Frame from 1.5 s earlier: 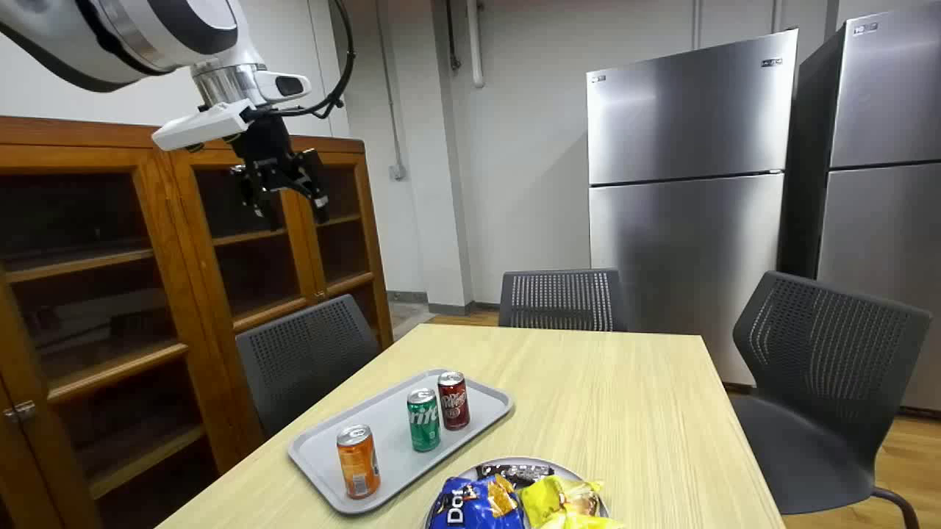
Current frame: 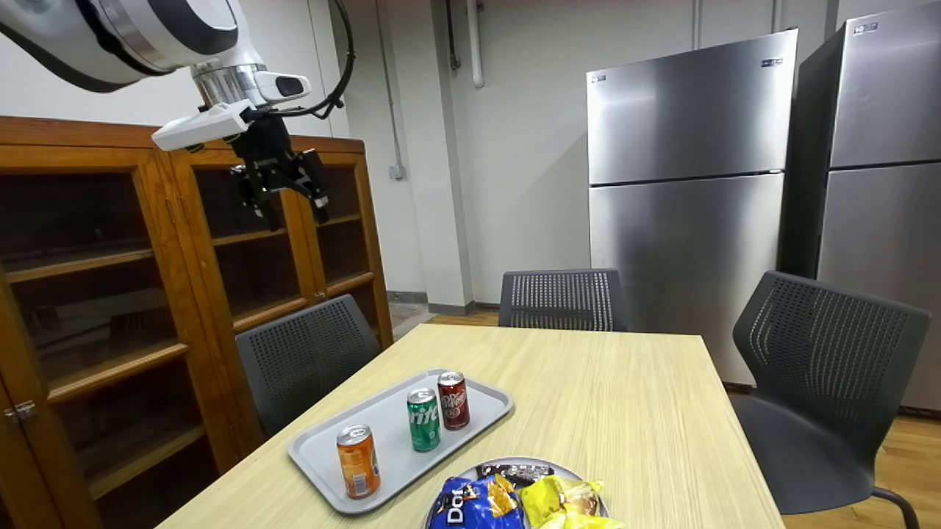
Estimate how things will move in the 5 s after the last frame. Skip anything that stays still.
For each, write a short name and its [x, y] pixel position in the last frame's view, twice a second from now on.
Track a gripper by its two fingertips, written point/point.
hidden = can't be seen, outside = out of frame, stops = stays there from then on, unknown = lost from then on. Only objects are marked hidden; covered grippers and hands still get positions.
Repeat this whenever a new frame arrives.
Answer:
gripper: [326, 220]/[281, 229] [334, 236]/[291, 242] [368, 259]/[330, 262] [401, 278]/[360, 281] [438, 310]/[392, 311] [458, 347]/[412, 345] [468, 380]/[425, 374] [472, 420]/[432, 409] [473, 447]/[434, 432] [471, 451]/[431, 436] [473, 477]/[435, 459]

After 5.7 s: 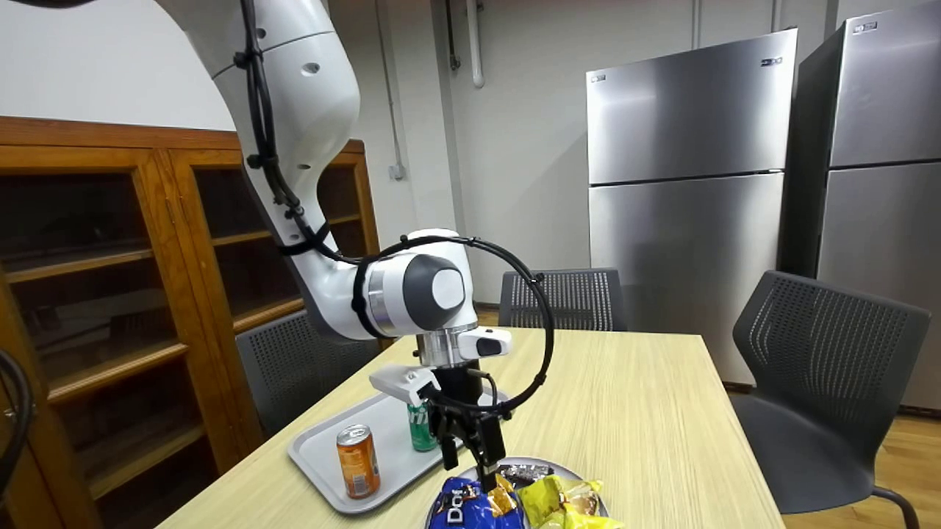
blue Doritos chip bag: [476, 508] [476, 508] [476, 510] [478, 510] [480, 506] [480, 492] [446, 452] [392, 424] [343, 409] [308, 405] [280, 425]
gripper: [489, 488]/[452, 469] [495, 499]/[457, 480] [496, 503]/[464, 485] [486, 502]/[476, 496] [483, 495]/[482, 495] [489, 475]/[488, 475] [452, 427]/[452, 427] [398, 400]/[398, 400] [349, 385]/[349, 386] [314, 381]/[313, 381] [277, 391]/[276, 391]

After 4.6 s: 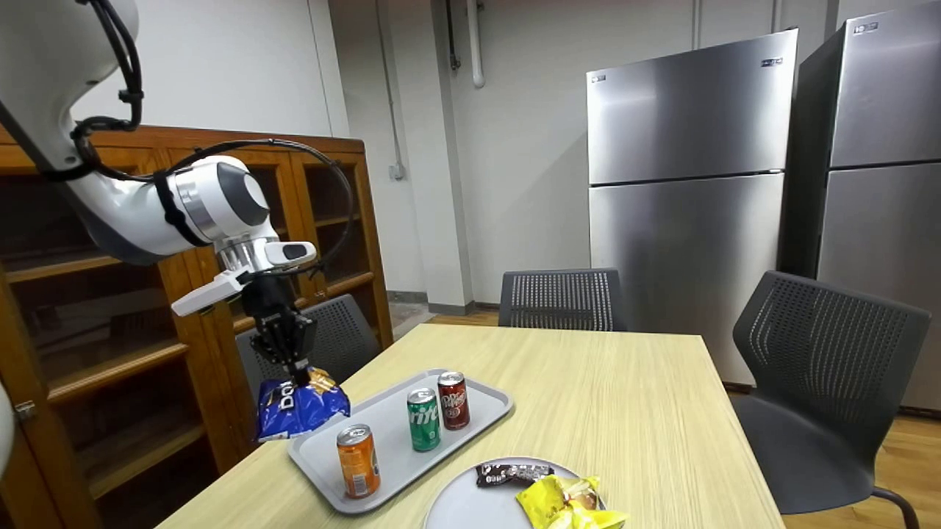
blue Doritos chip bag: [301, 404] [274, 430] [247, 456] [227, 478] [226, 489] [231, 491] stops
gripper: [306, 381]/[305, 381] [271, 395]/[271, 395] [251, 425]/[250, 426] [234, 452]/[233, 452] [233, 461]/[233, 461] [242, 462]/[237, 463] [260, 451]/[229, 457] [266, 420]/[223, 423] [281, 381]/[240, 383] [322, 367]/[286, 364] [368, 367]/[334, 360]

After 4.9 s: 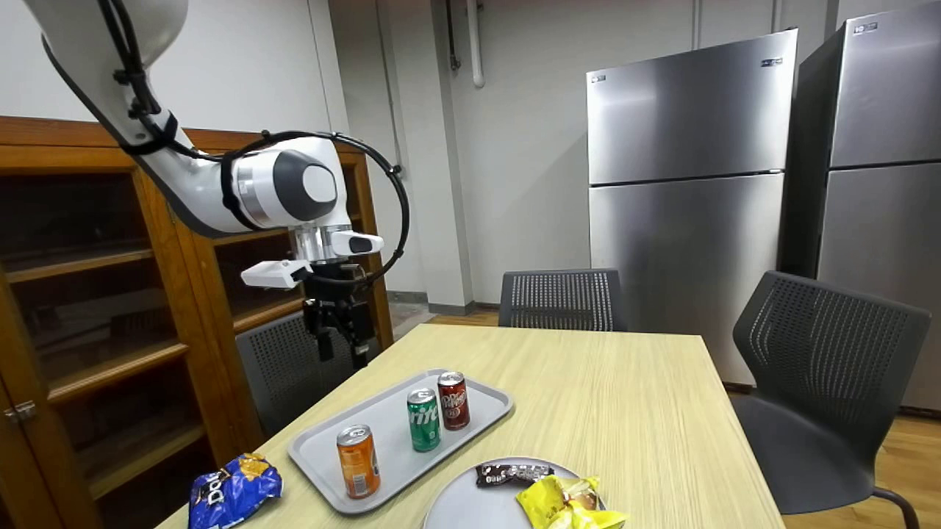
gripper: [362, 366]/[329, 359] [412, 381]/[371, 377] [468, 400]/[419, 400] [472, 401]/[422, 401] [474, 400]/[424, 400] [514, 393]/[459, 397] [558, 413]/[498, 418] [576, 444]/[517, 448] [592, 465]/[532, 471] [599, 481]/[538, 488] [600, 487]/[544, 493]

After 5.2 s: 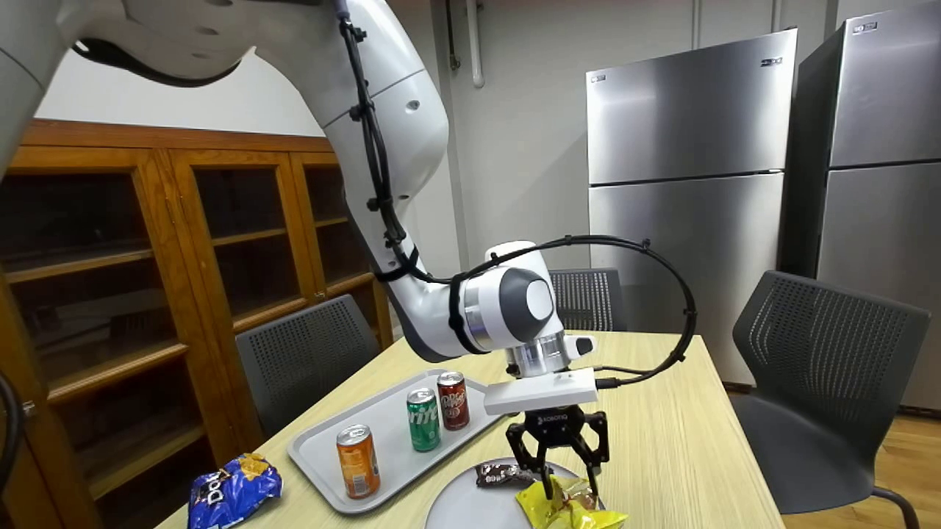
yellow chip bag: [569, 507] [579, 507] [585, 483] [594, 461] [635, 483] [676, 506] [706, 522] hidden hidden hidden hidden
gripper: [595, 492]/[552, 497] [577, 499]/[571, 500] [574, 498]/[574, 498] [586, 446]/[585, 446] [623, 436]/[622, 436] [669, 479]/[668, 479] outside outside [728, 526]/[690, 512] [714, 448]/[643, 435] [632, 406]/[573, 400]

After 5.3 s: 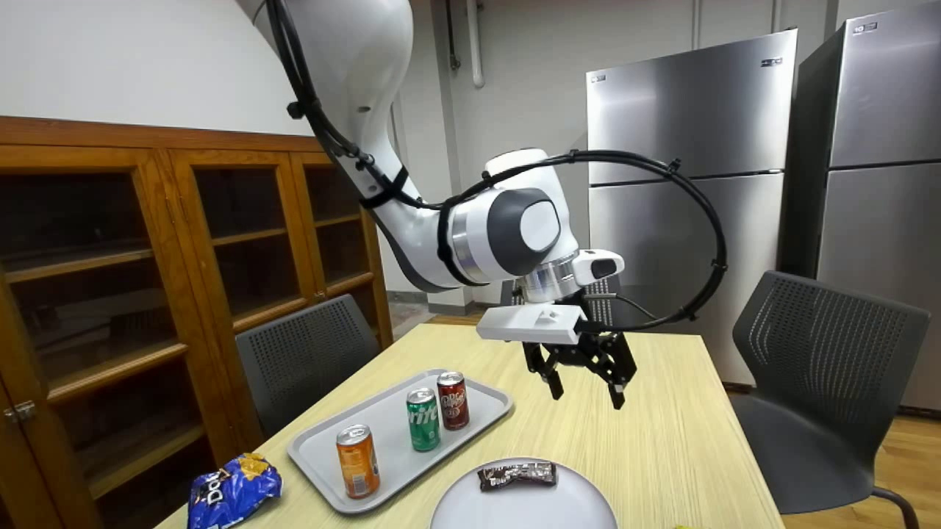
dark wrapped candy bar: [518, 476] [518, 476] [518, 476] [518, 476] [518, 476] [518, 476] [518, 476] [518, 477] [521, 480] [526, 472] [532, 454]
gripper: [619, 405]/[561, 399] [619, 409]/[561, 402] [586, 446]/[537, 426] [539, 475]/[503, 446] [527, 488]/[498, 456] [533, 490]/[507, 458] [537, 495]/[512, 463] [539, 495]/[516, 467] [532, 488]/[524, 478] [532, 478]/[528, 473] [548, 451]/[544, 446]

